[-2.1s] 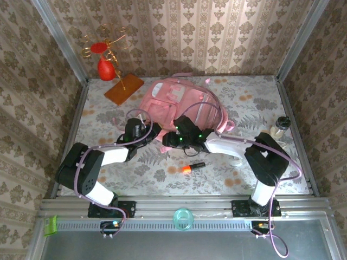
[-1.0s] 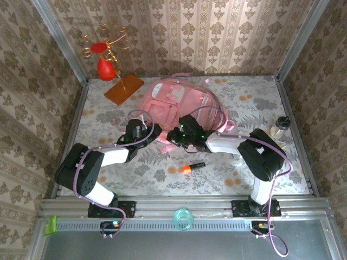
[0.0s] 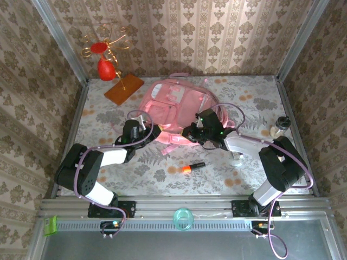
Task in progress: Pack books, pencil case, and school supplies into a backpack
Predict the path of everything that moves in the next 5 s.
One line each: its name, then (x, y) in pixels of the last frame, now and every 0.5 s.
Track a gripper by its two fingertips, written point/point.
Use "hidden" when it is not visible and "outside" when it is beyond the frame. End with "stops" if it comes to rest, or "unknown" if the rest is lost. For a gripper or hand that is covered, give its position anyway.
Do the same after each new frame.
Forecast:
left gripper: (163, 130)/(162, 128) (160, 130)/(158, 127) (154, 129)/(152, 127) (155, 129)/(153, 127) stops
right gripper: (181, 134)/(182, 132) (190, 134)/(191, 132) (190, 135)/(190, 131) (170, 137)/(170, 132) (163, 138)/(162, 133) (164, 136)/(163, 132) (165, 135)/(164, 130) (165, 134)/(164, 129) (165, 134)/(164, 129) (166, 134)/(165, 130) (172, 136)/(171, 132)

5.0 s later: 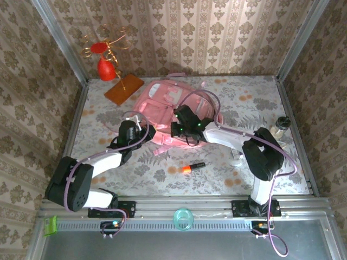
pink backpack: (176, 113) (175, 114) (173, 114) (170, 115) (167, 115) (167, 115) (166, 115) (165, 117) stops
left gripper: (157, 130)/(155, 128) (156, 131)/(154, 128) (151, 129)/(150, 127) (154, 131)/(153, 126) (180, 137)/(176, 130) (183, 135)/(181, 131) (178, 134)/(176, 131) (172, 134)/(171, 131) stops
right gripper: (172, 136)/(171, 132) (181, 138)/(181, 134) (189, 137)/(189, 132) (188, 133)/(189, 124) (183, 130)/(183, 122) (184, 129)/(184, 122) (184, 127)/(184, 120) (188, 121)/(189, 116) (196, 113)/(197, 110) (199, 114)/(200, 111) (192, 124)/(194, 121)

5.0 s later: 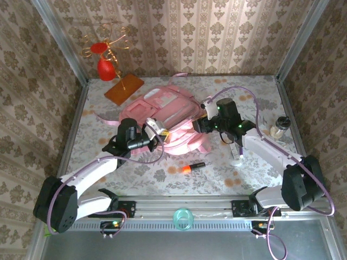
pink backpack: (164, 119) (164, 119) (164, 119) (164, 119) (164, 119) (163, 119) (163, 119) (167, 120) (172, 120) (178, 120) (187, 114)
left gripper: (169, 134)/(168, 132) (169, 134)/(168, 132) (169, 134)/(168, 132) (169, 134)/(168, 132) (169, 135)/(168, 132) (168, 135)/(167, 133) (168, 135)/(167, 133) (171, 136)/(170, 134) (174, 137)/(173, 135) (176, 137)/(173, 132) (174, 130)/(166, 115)
right gripper: (192, 124)/(194, 121) (191, 125)/(192, 121) (190, 124)/(191, 121) (195, 124)/(196, 121) (199, 125)/(200, 121) (193, 127)/(194, 124) (189, 129)/(189, 125) (196, 130)/(196, 126) (205, 131)/(206, 128) (211, 133)/(212, 129) (206, 135)/(207, 131)

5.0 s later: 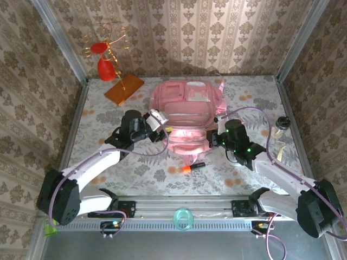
pink backpack: (187, 114) (187, 114) (187, 114) (186, 115) (181, 116) (178, 118) (177, 118) (178, 118) (178, 119) (176, 119) (173, 119)
left gripper: (172, 130)/(164, 114) (192, 136)/(190, 117) (194, 133)/(193, 118) (193, 132)/(192, 121) (186, 131)/(185, 125) (179, 131)/(179, 128) (179, 131)/(179, 128) (179, 131)/(179, 128) (179, 132)/(178, 129) (173, 133)/(172, 130) (170, 134)/(170, 131)
right gripper: (207, 135)/(207, 131) (202, 133)/(202, 129) (202, 133)/(202, 129) (202, 132)/(202, 128) (200, 130)/(201, 126) (196, 129)/(197, 126) (190, 132)/(191, 130) (190, 134)/(191, 131) (192, 134)/(193, 131) (196, 132)/(197, 129) (198, 126)/(199, 122)

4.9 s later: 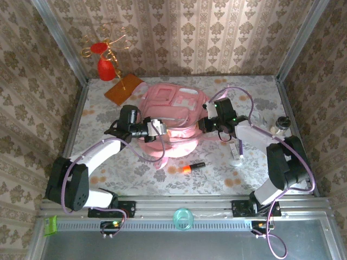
left gripper: (170, 134)/(169, 131) (173, 133)/(173, 131) (176, 137)/(172, 126) (170, 138)/(164, 120) (155, 127)/(153, 122) (155, 128)/(154, 123) (156, 128)/(155, 123) stops
right gripper: (197, 126)/(198, 122) (206, 127)/(206, 123) (204, 129)/(204, 124) (193, 130)/(193, 125) (191, 127)/(192, 125) (190, 128)/(191, 125) (190, 129)/(191, 126) (191, 129)/(191, 126) (192, 127)/(195, 120) (192, 126)/(196, 116) (191, 129)/(193, 122)

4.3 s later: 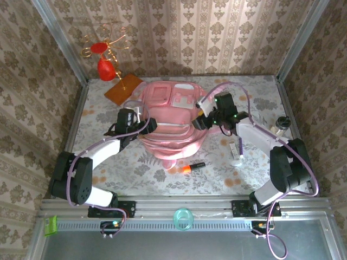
left gripper: (157, 128)/(156, 123) (158, 129)/(156, 125) (159, 130)/(157, 126) (159, 132)/(158, 127) (160, 132)/(159, 127) (161, 132)/(160, 127) (161, 132)/(160, 128) (165, 134)/(162, 127) (177, 137)/(171, 123) (179, 137)/(176, 128) (181, 138)/(181, 132)
right gripper: (193, 125)/(198, 113) (191, 128)/(194, 119) (190, 131)/(191, 125) (188, 135)/(187, 131) (190, 136)/(189, 133) (192, 138)/(191, 134) (190, 139)/(190, 136) (191, 137)/(190, 134) (192, 136)/(192, 133) stops

